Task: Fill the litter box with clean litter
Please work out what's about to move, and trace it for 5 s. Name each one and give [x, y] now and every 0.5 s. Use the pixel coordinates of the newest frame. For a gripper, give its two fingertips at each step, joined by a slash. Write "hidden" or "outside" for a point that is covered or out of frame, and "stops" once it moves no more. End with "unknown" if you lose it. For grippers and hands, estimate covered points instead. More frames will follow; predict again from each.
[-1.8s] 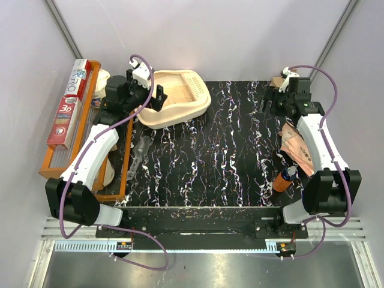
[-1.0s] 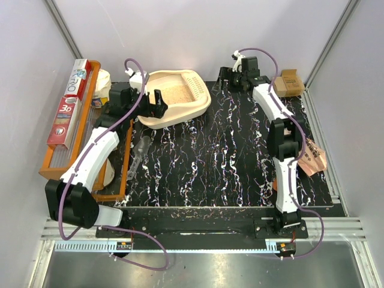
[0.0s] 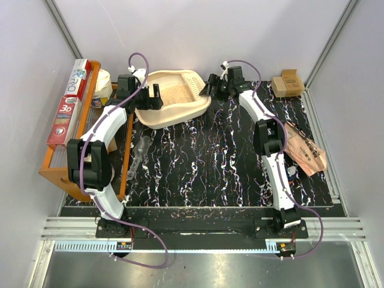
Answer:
cream litter box: [174, 99] [174, 99] [172, 101] [172, 103] [180, 106] [189, 107] [195, 107] stops
pink cat litter bag: [303, 149] [303, 149] [303, 149] [303, 149] [303, 149] [303, 149] [303, 149] [303, 149] [303, 149] [303, 149] [284, 131]
robot's left gripper: [144, 103]/[162, 104] [143, 102]/[161, 103] [140, 103]/[158, 103] [141, 104]/[158, 105] [153, 107]/[170, 109] [166, 106]/[182, 109] [172, 104]/[188, 108] [175, 99]/[190, 102] [175, 94]/[189, 100] [178, 101]/[192, 107] [177, 101]/[191, 108]
robot's right gripper: [200, 96]/[212, 100] [203, 98]/[212, 101] [204, 102]/[205, 102] [205, 107]/[207, 108] [215, 113]/[217, 114] [226, 115]/[228, 117] [230, 114]/[237, 118] [259, 92]/[273, 95] [285, 133]/[306, 126] [303, 148]/[318, 142] [303, 128]/[303, 128]

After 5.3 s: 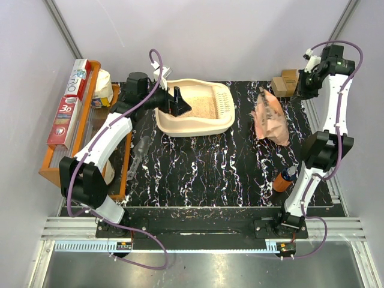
pink cat litter bag: [271, 119] [271, 119] [271, 119] [271, 119] [269, 122] [249, 138] [228, 150] [209, 149] stops
black bag clip: [263, 97] [262, 98] [262, 98] [262, 98] [262, 102] [252, 115] [239, 126] [224, 128] [217, 123] stops
robot's left gripper: [177, 101]/[191, 108] [179, 102]/[193, 108] [229, 102]/[241, 105] [263, 124]/[274, 127] [268, 123]/[268, 123] [248, 138]/[248, 138] [213, 147]/[213, 147] [192, 141]/[192, 141] [178, 116]/[185, 137] [166, 120]/[179, 137] [157, 120]/[173, 134]
robot's right gripper: [291, 100]/[291, 100] [280, 91]/[291, 89] [290, 100]/[308, 103] [295, 101]/[315, 106] [295, 104]/[316, 110] [287, 103]/[306, 106] [281, 100]/[298, 103] [278, 103]/[294, 106] [267, 107]/[280, 104] [232, 121]/[238, 107] [218, 121]/[218, 111]

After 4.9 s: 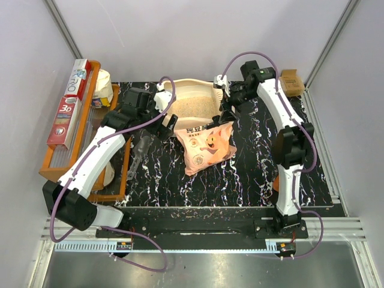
black bag clip: [217, 123] [217, 123] [217, 123] [217, 123] [217, 123] [217, 122] [217, 121] [231, 113] [258, 129] [256, 152] [257, 156]
robot's left gripper: [157, 120]/[173, 133] [160, 121]/[175, 134] [163, 122]/[177, 136] [165, 123]/[179, 137] [166, 124]/[179, 138] [167, 124]/[180, 138] [168, 126]/[181, 139] [171, 128]/[183, 141] [172, 123]/[185, 134] [165, 121]/[181, 125] [167, 129]/[180, 127]
robot's right gripper: [219, 122]/[220, 111] [215, 116]/[214, 109] [214, 119]/[213, 109] [213, 120]/[213, 113] [212, 120]/[213, 115] [212, 121]/[212, 118] [215, 116]/[215, 114] [225, 104]/[225, 102] [260, 128]/[262, 128] [258, 149]/[260, 150] [264, 149]/[273, 151]

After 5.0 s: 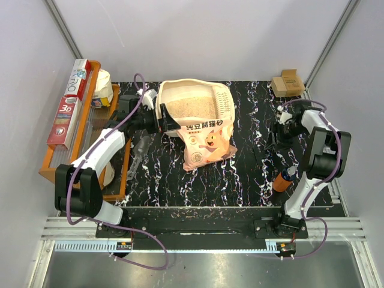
robot's left gripper: [167, 129]/[180, 127] [171, 133]/[182, 128] [177, 132]/[188, 128] [173, 130]/[183, 125] [186, 139]/[195, 135] [198, 132]/[198, 132] [195, 132]/[195, 132] [188, 131]/[192, 135] [182, 115]/[188, 131] [197, 126]/[197, 128] [192, 131]/[192, 132]
robot's right gripper: [265, 148]/[274, 150] [258, 124]/[267, 125] [214, 127]/[218, 118] [221, 146]/[221, 146] [220, 148]/[220, 148] [222, 154]/[222, 142] [211, 131]/[215, 117] [207, 122]/[207, 122] [198, 123]/[198, 123] [200, 124]/[200, 121] [218, 114]/[231, 109]

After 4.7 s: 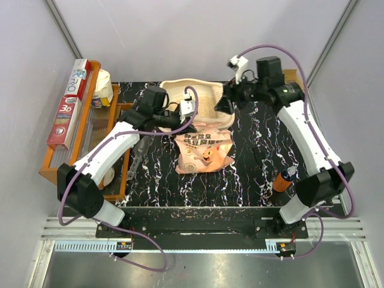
pink cat litter bag: [204, 148] [203, 147] [202, 147] [201, 147] [200, 148] [201, 147] [201, 147] [202, 146] [200, 142] [197, 138] [195, 136]
robot's left gripper: [197, 130]/[197, 131] [191, 130]/[191, 131] [189, 132]/[190, 133] [188, 133]/[189, 133] [188, 133]/[189, 133] [188, 133]/[188, 134] [187, 133]/[188, 134] [187, 132]/[187, 132] [184, 121]/[184, 121] [173, 111]/[182, 125] [137, 132]/[156, 143]
robot's right gripper: [214, 109]/[223, 101] [218, 128]/[232, 124] [212, 136]/[228, 132] [216, 127]/[231, 126] [208, 134]/[223, 132] [217, 135]/[236, 130] [224, 132]/[243, 126] [230, 134]/[232, 134] [223, 128]/[223, 128] [219, 129]/[226, 128] [229, 109]/[242, 106]

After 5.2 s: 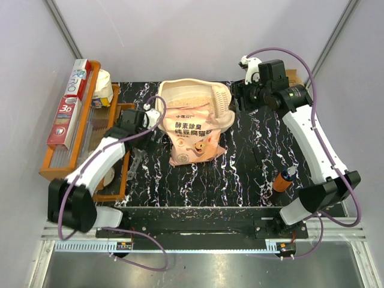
clear plastic scoop: [139, 156] [139, 156] [138, 157] [138, 164] [155, 117] [172, 71] [183, 83] [193, 96] [201, 107] [200, 112] [199, 111]
robot's left gripper: [137, 139]/[155, 148] [134, 141]/[150, 146] [137, 145]/[150, 150] [138, 152]/[149, 155] [146, 95]/[155, 101] [170, 52]/[176, 54] [180, 39]/[186, 45] [164, 67]/[175, 84] [186, 63]/[193, 85] [198, 82]/[201, 99] [195, 79]/[201, 99]
robot's right gripper: [231, 107]/[244, 102] [232, 111]/[246, 104] [231, 112]/[245, 104] [229, 110]/[243, 103] [220, 90]/[233, 82] [194, 77]/[199, 68] [181, 85]/[181, 82] [216, 95]/[217, 90] [225, 104]/[225, 99] stops

